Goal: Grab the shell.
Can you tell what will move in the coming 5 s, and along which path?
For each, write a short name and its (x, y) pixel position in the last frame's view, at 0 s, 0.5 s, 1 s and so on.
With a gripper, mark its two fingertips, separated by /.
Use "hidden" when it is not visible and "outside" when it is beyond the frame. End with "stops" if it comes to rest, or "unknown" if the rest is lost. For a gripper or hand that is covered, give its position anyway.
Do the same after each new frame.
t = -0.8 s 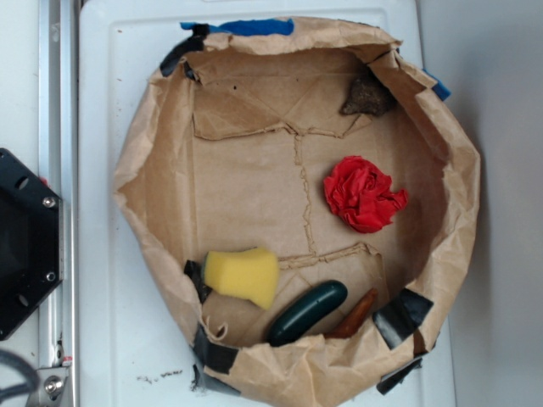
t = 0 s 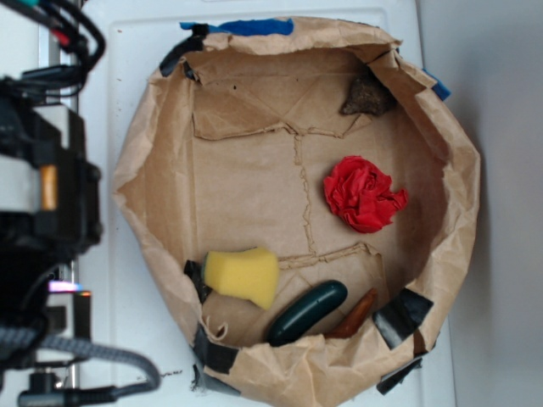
orange-brown shell: (348, 324) (348, 324) (348, 324) (348, 324) (348, 324) (348, 324) (342, 331) (333, 341) (329, 345) stops
robot's right gripper: (79, 182)/(77, 316) (264, 196)/(224, 308) (273, 194)/(225, 306) (359, 212)/(290, 299) (365, 185)/(297, 254) (357, 195)/(298, 253) (356, 258)/(293, 312) (363, 281)/(302, 336) (366, 285)/(305, 340) (370, 307)/(312, 361) (367, 310)/(305, 353)

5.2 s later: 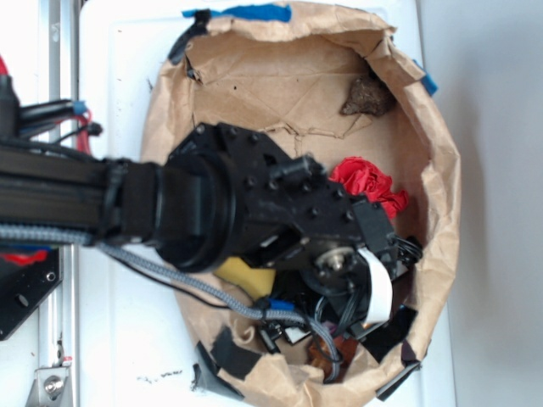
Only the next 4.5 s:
orange-brown shell: (331, 346) (323, 354) (323, 354) hidden hidden hidden hidden (336, 324) (338, 285) (324, 220)
yellow sponge: (243, 269) hidden (226, 241) hidden hidden hidden hidden (213, 238) stops
robot's right gripper: (376, 307)/(311, 345) (383, 325)/(308, 354) (392, 340)/(312, 356) (382, 357)/(302, 361) (370, 369)/(295, 368) (363, 369)/(306, 372) (350, 359)/(306, 365) (351, 330)/(305, 345) (335, 265)/(296, 300) (284, 186)/(265, 238)

